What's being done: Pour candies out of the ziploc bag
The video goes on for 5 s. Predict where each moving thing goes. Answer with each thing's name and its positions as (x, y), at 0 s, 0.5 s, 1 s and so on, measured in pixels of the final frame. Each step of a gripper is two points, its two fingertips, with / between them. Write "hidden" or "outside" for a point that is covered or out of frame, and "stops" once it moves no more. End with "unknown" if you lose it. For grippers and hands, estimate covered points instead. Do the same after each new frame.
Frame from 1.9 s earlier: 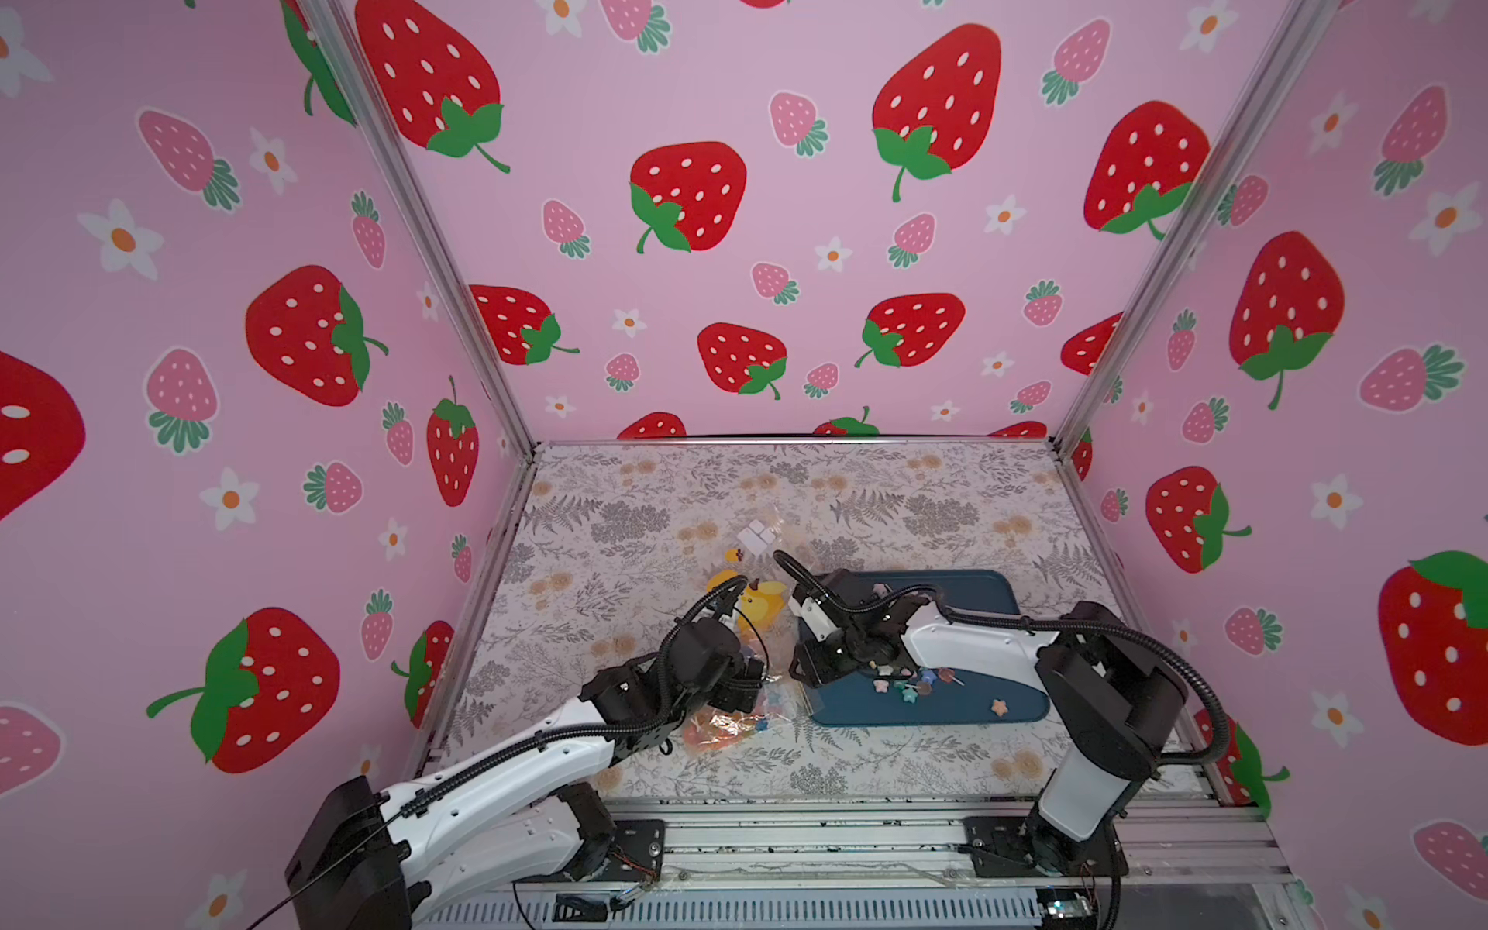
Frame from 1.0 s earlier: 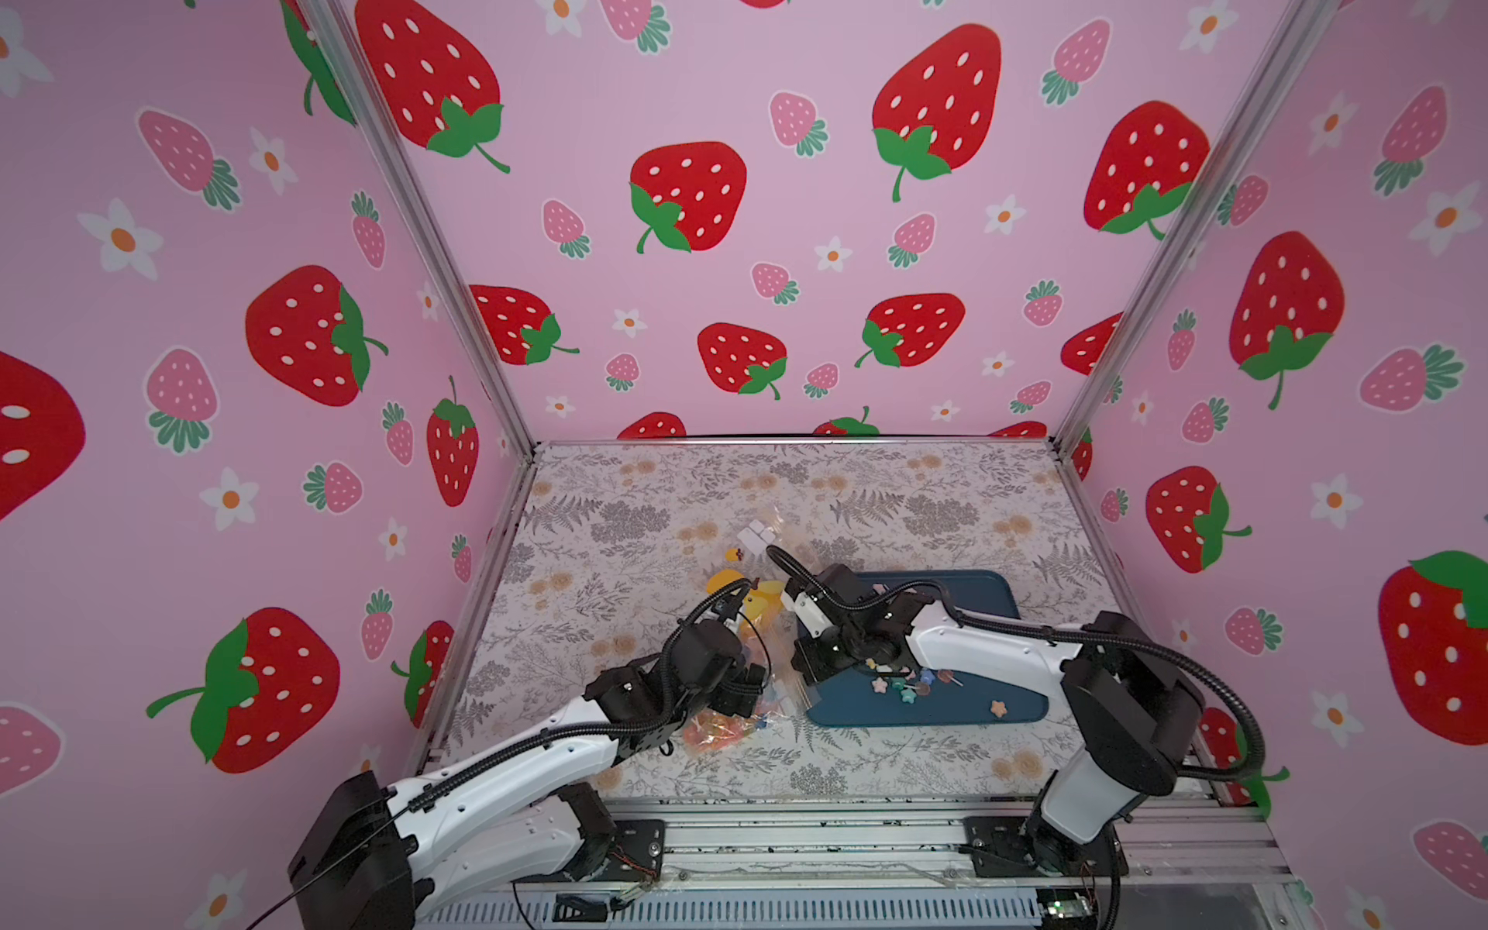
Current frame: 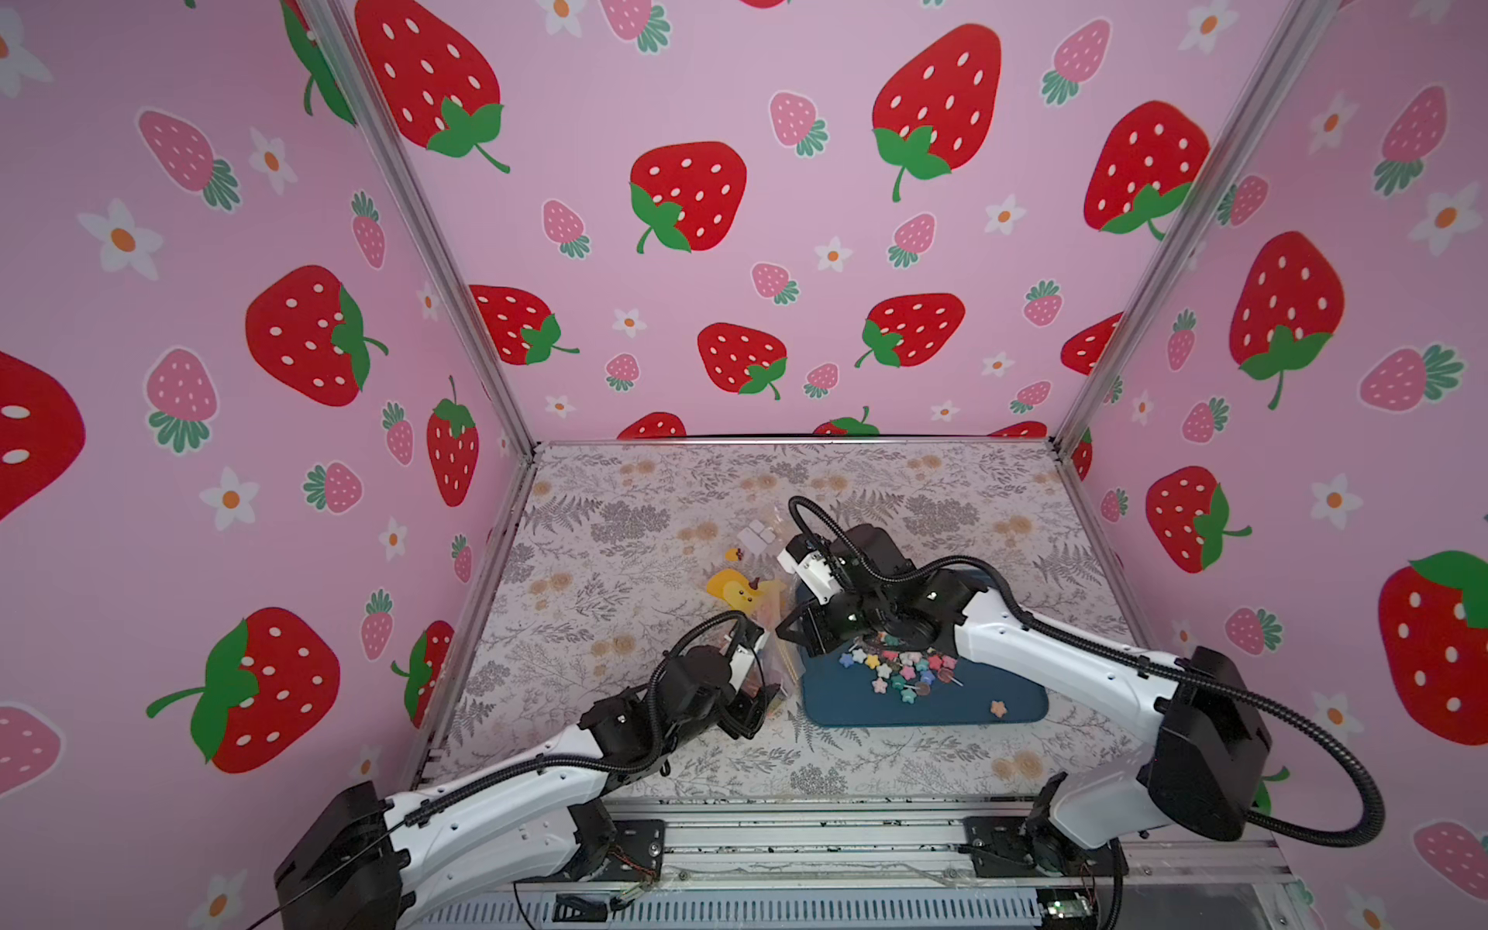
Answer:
left gripper: (777, 691)/(758, 725) (765, 681)/(746, 725) (765, 679)/(748, 724) (763, 684)/(752, 721) (702, 658)/(702, 689) (694, 660)/(695, 685) (697, 660)/(697, 685) (692, 654)/(693, 680) (688, 647)/(689, 676) (678, 640)/(681, 671) (663, 646)/(670, 676)
right gripper: (777, 630)/(784, 637) (777, 623)/(784, 630) (775, 623)/(782, 630) (782, 623)/(789, 633) (752, 621)/(764, 634) (734, 650)/(749, 663) (724, 668)/(742, 678) (725, 659)/(743, 668) (731, 642)/(748, 653) (734, 637)/(751, 649) (721, 665)/(740, 674)

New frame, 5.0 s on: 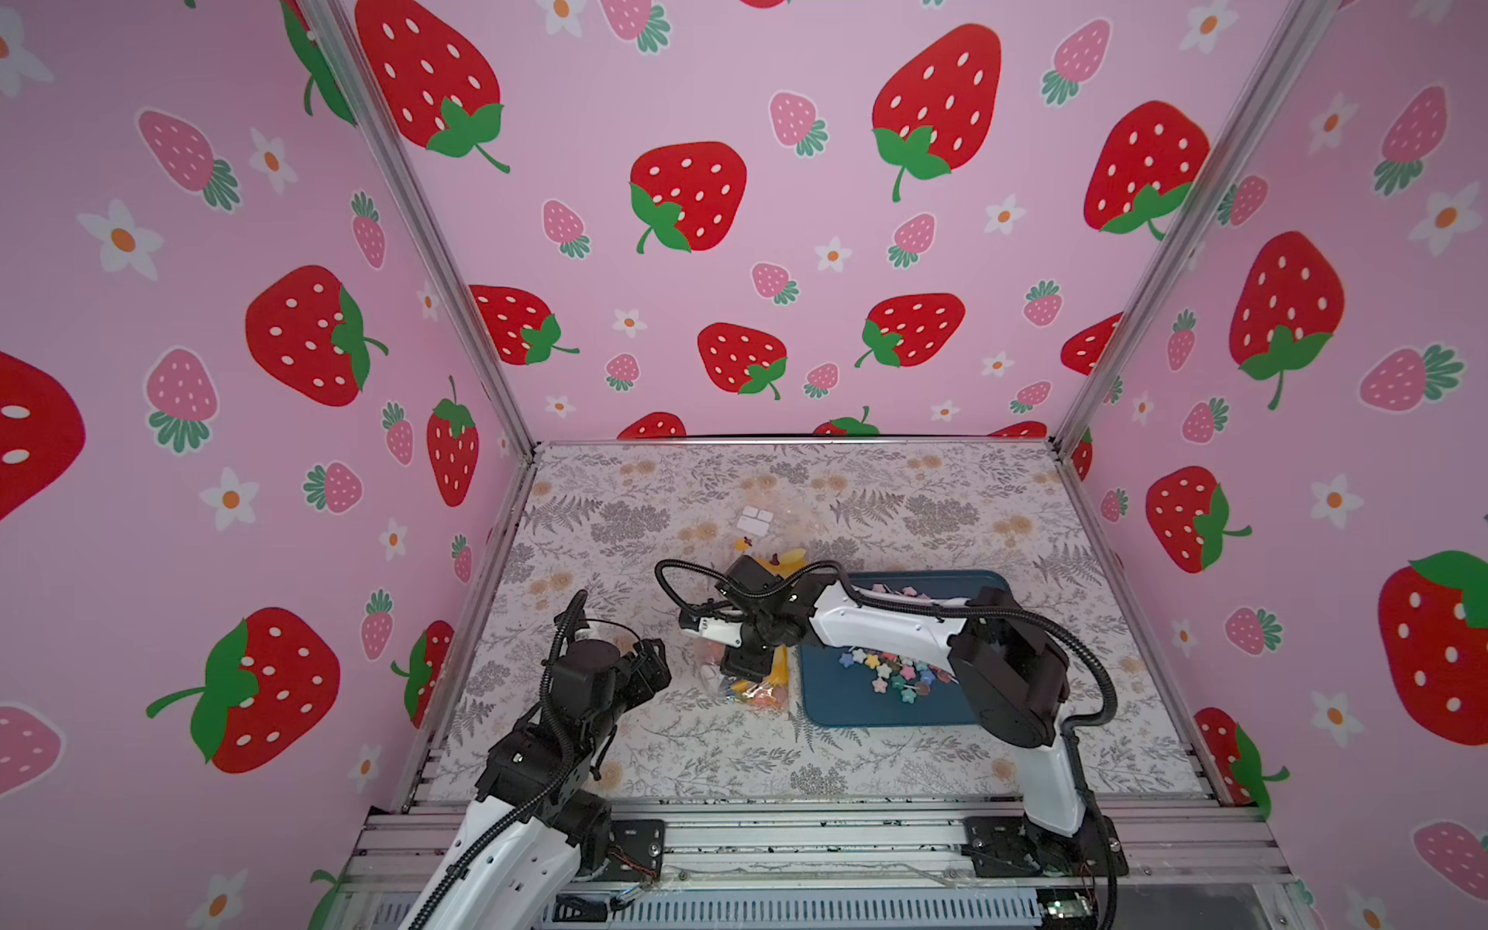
ziploc bag with yellow print: (751, 663) (751, 663) (753, 660) (770, 656) (784, 649) (792, 646) (797, 646) (796, 644) (782, 650) (753, 670) (755, 666)
colorful candies: (756, 688) (756, 688) (758, 688) (775, 688) (790, 679) (804, 675) (808, 674) (809, 672) (800, 678) (744, 700) (754, 694)
left gripper: (663, 646)/(670, 677) (665, 649)/(670, 679) (667, 646)/(674, 677) (706, 646)/(700, 680) (758, 660)/(737, 697) (765, 645)/(739, 687) (769, 642)/(743, 682) (760, 636)/(740, 681) (747, 633)/(732, 674) (742, 645)/(732, 678) (738, 652)/(728, 685)
right gripper: (721, 665)/(739, 674) (723, 663)/(742, 672) (732, 653)/(749, 665) (757, 631)/(767, 641) (774, 611)/(779, 618) (781, 609)/(785, 618) (785, 609)/(790, 618) (786, 609)/(790, 618) (793, 617)/(800, 626) (795, 627)/(821, 647) (777, 642)/(799, 667)

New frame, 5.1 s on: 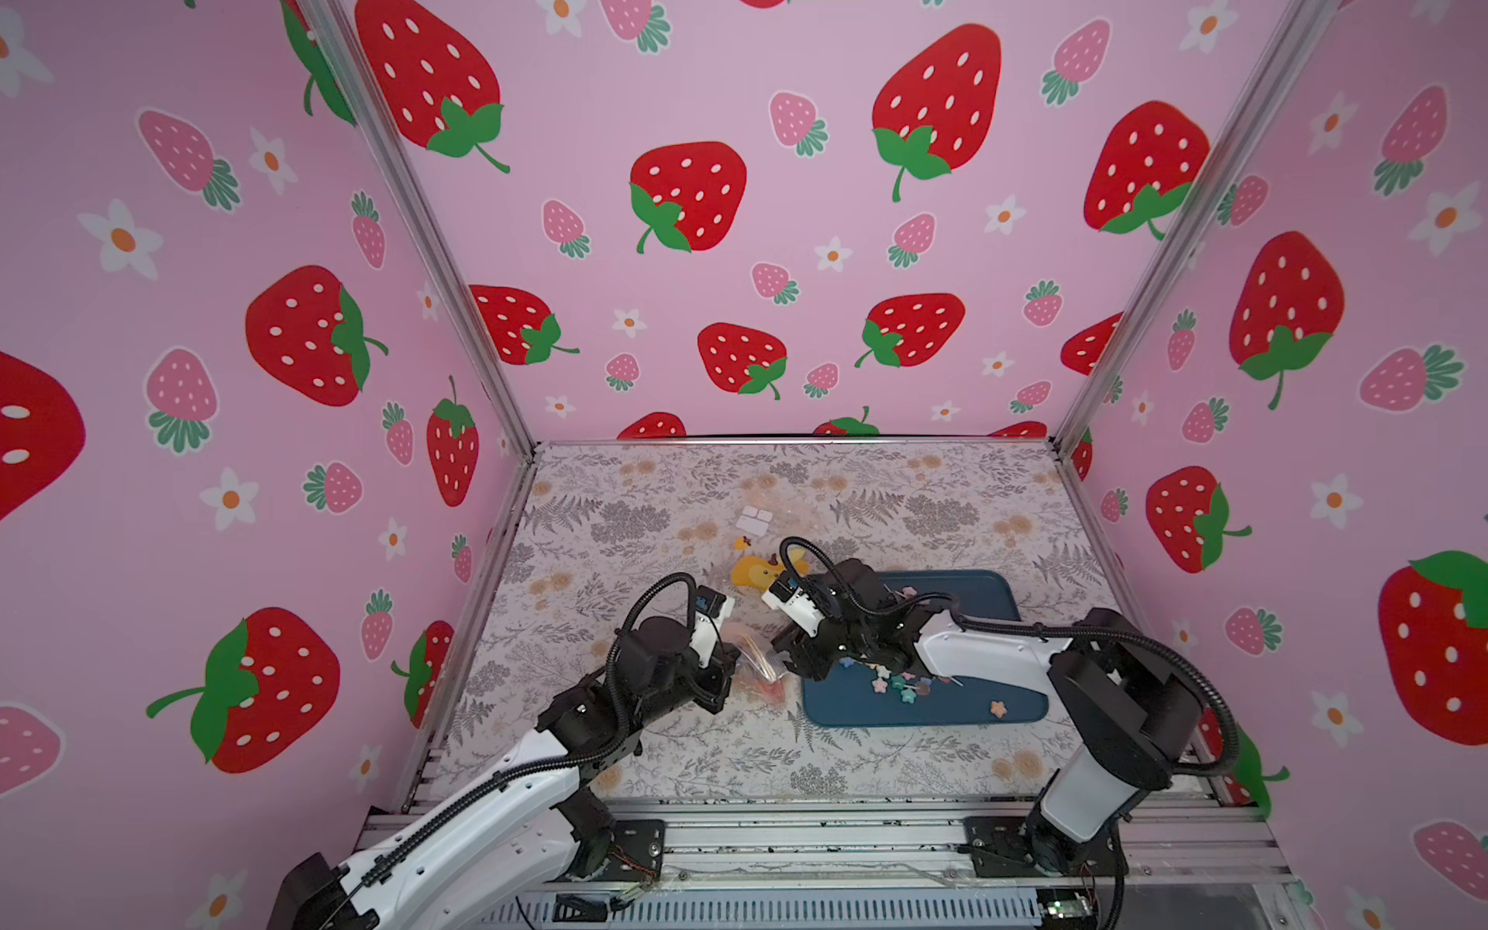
ziploc bag with yellow print: (756, 665) (740, 666) (731, 667) (727, 670) (724, 679) (730, 678) (735, 677) (742, 678) (745, 675) stops
colorful candies: (756, 693) (749, 693) (738, 693) (732, 700) (724, 712) (728, 713) (728, 710) (729, 708) (734, 705) stops
left gripper: (737, 653)/(728, 686) (719, 664)/(708, 698) (712, 667)/(706, 700) (706, 667)/(702, 702) (703, 667)/(698, 700) (701, 666)/(697, 698) (706, 661)/(701, 694) (723, 654)/(717, 686) (734, 649)/(727, 680) (739, 646)/(732, 674) (741, 640)/(732, 673)
right gripper: (774, 644)/(795, 670) (745, 640)/(771, 674) (726, 638)/(756, 672) (723, 643)/(748, 670) (732, 655)/(745, 666) (747, 656)/(759, 666) (765, 650)/(777, 661) (770, 634)/(794, 659) (757, 648)/(792, 675) (741, 673)/(776, 692) (751, 660)/(762, 667)

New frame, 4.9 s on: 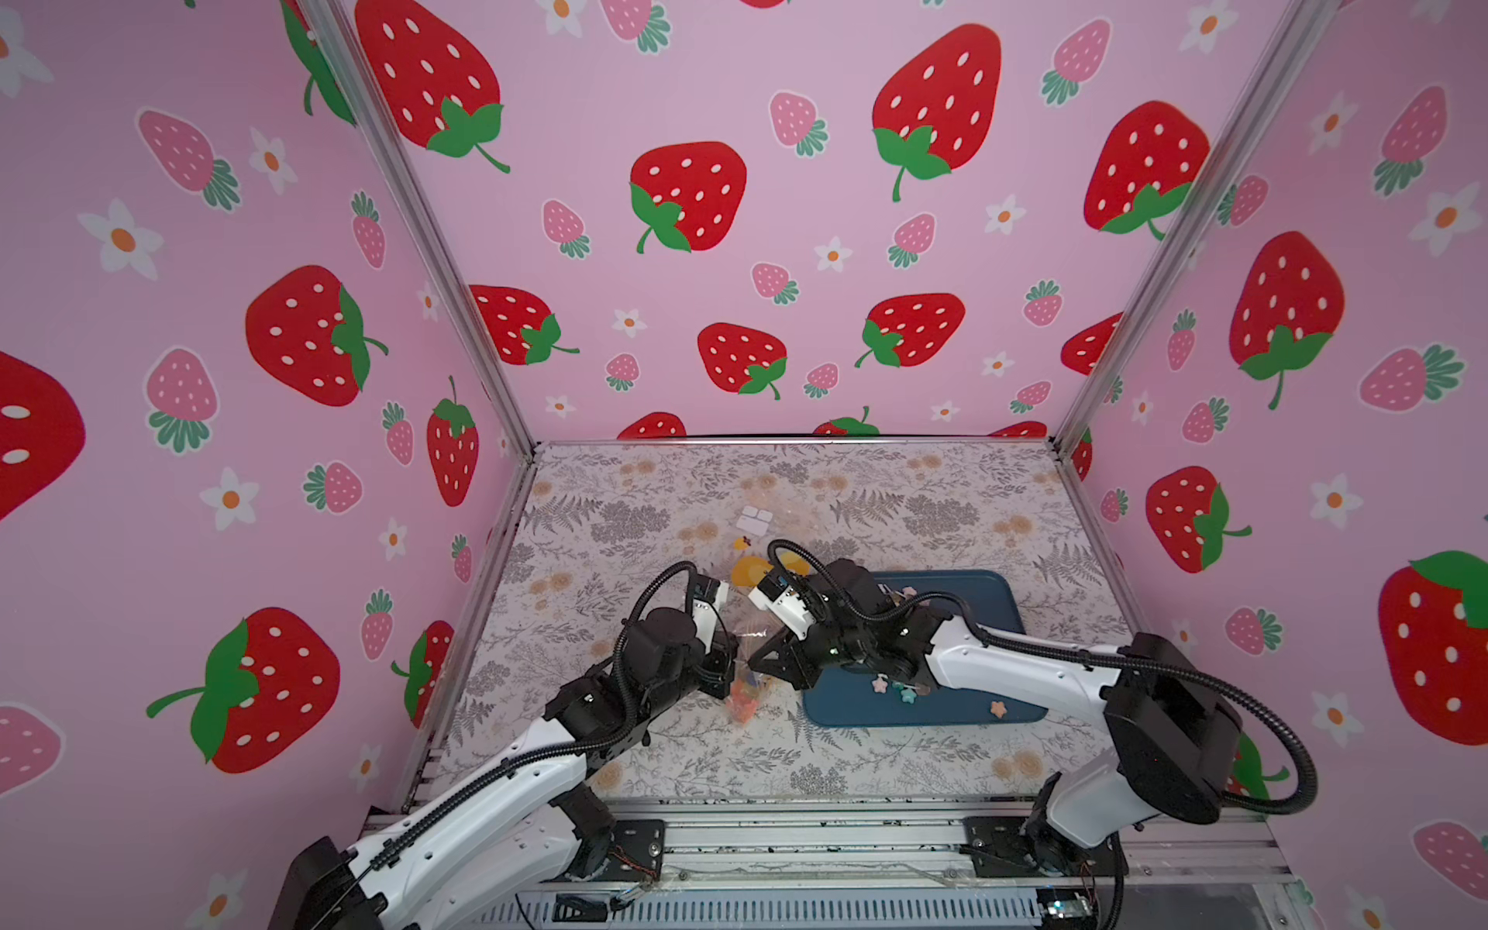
ziploc bag with yellow print: (749, 667) (757, 663) (772, 646) (775, 629) (776, 618) (778, 620) (782, 624) (797, 628) (818, 649) stops
colorful candies: (742, 700) (748, 695) (769, 673) (769, 649) (765, 635) (765, 638) (768, 644) (786, 653) (811, 677) stops
left gripper: (739, 642)/(732, 674) (750, 626)/(732, 663) (765, 658)/(772, 686) (780, 662)/(815, 676) (780, 633)/(822, 635) (780, 612)/(816, 611) (778, 606)/(809, 602) (772, 644)/(784, 658) (795, 665)/(800, 677) (797, 665)/(802, 674) (809, 677)/(809, 704)
right gripper: (749, 663)/(760, 670) (768, 643)/(776, 650) (791, 613)/(797, 620) (806, 596)/(811, 603) (813, 589)/(818, 596) (815, 587)/(820, 595) (814, 586)/(819, 593) (823, 586)/(828, 593) (849, 602)/(853, 611) stops

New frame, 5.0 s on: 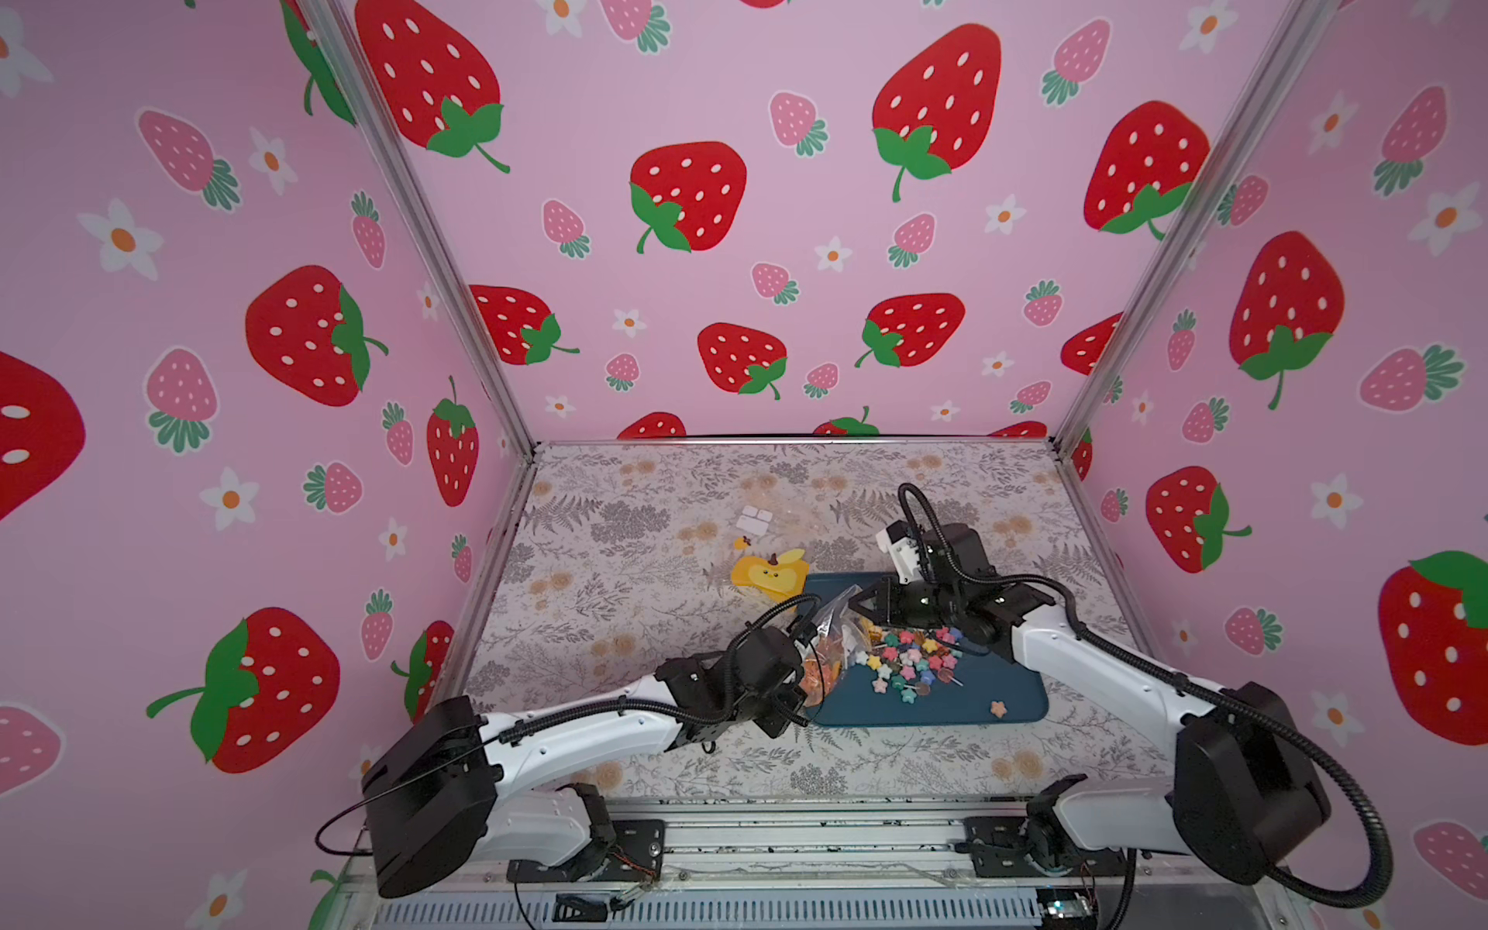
ziploc bag with yellow print: (821, 646) (821, 644) (823, 640) (825, 630) (853, 621) (832, 623) (842, 628) (849, 628) (858, 623) (863, 618) (828, 621)
colorful candies: (814, 674) (814, 670) (809, 659) (828, 642) (858, 644) stops
left gripper: (809, 677)/(809, 704) (809, 667)/(809, 688) (796, 667)/(794, 682) (818, 635)/(811, 644) (837, 614)/(830, 625) (851, 609)/(842, 618) (856, 604)/(846, 614) (872, 601)/(863, 610) (879, 579)/(869, 588) (875, 555)/(865, 564) (810, 568)/(801, 584)
right gripper: (849, 600)/(853, 607) (846, 598)/(851, 607) (848, 595)/(853, 605) (858, 602)/(863, 609) (881, 600)/(886, 609) (884, 602)/(888, 611) (886, 602)/(890, 611) (893, 602)/(898, 611) (905, 600)/(911, 610) (916, 598)/(923, 609) (923, 597)/(931, 615)

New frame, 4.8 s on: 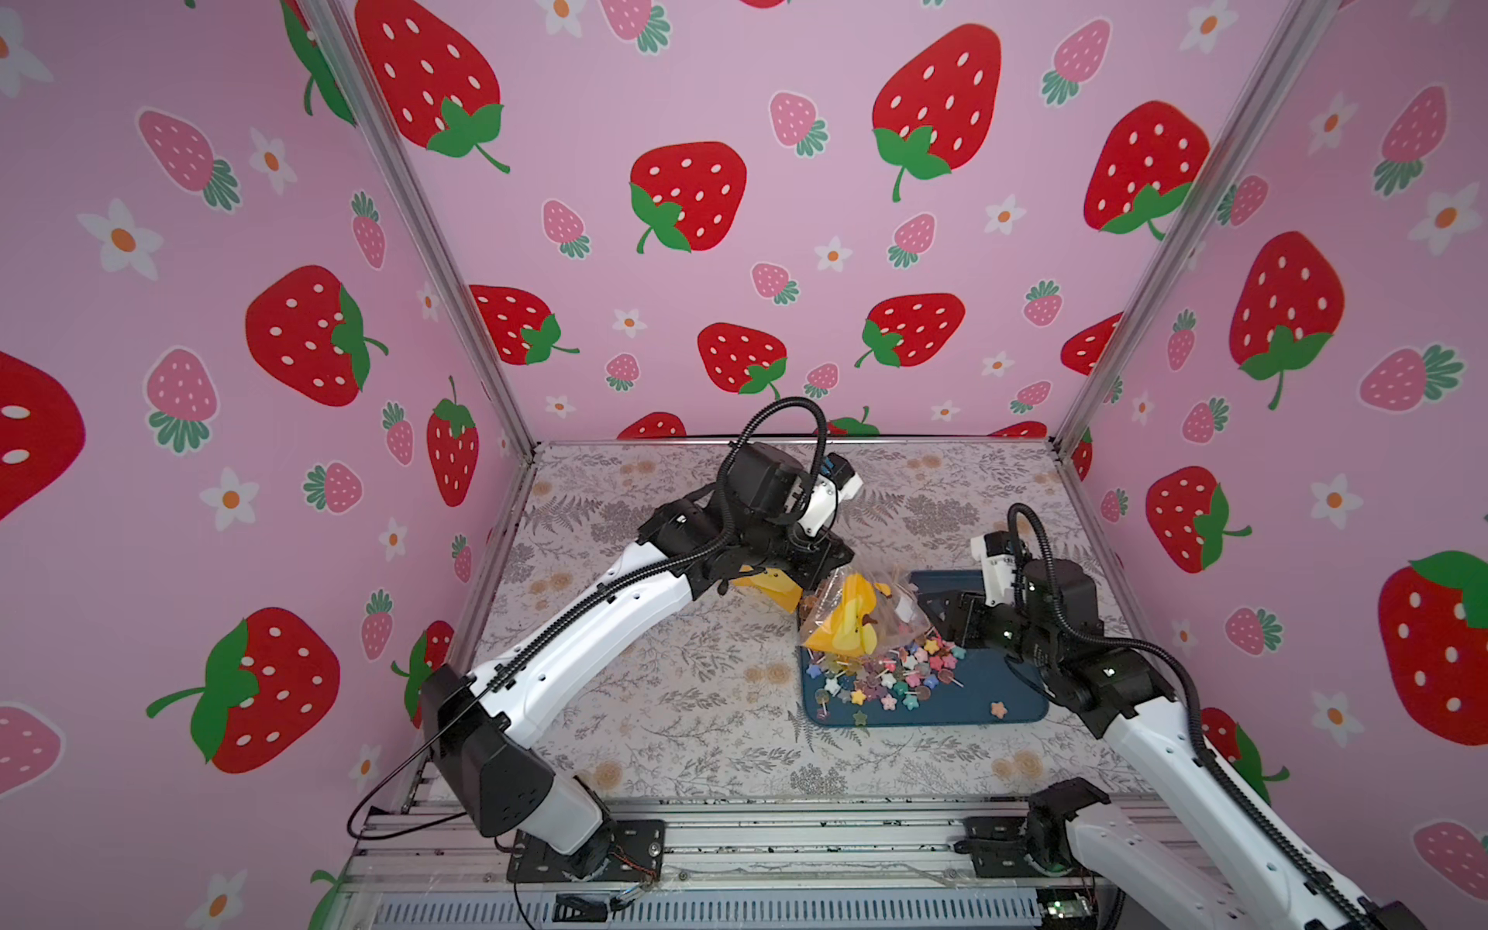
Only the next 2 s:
ziploc bag with yellow print: (858, 616) (770, 630) (740, 649) stops
left gripper: (853, 553)/(844, 563) (723, 598)/(714, 625) (652, 568)/(651, 594) (634, 589)/(635, 616) (649, 592)/(651, 618)
right gripper: (916, 598)/(923, 609) (937, 595)/(946, 628) (970, 560)/(988, 570) (984, 578)/(1007, 579) (989, 584)/(1012, 584)

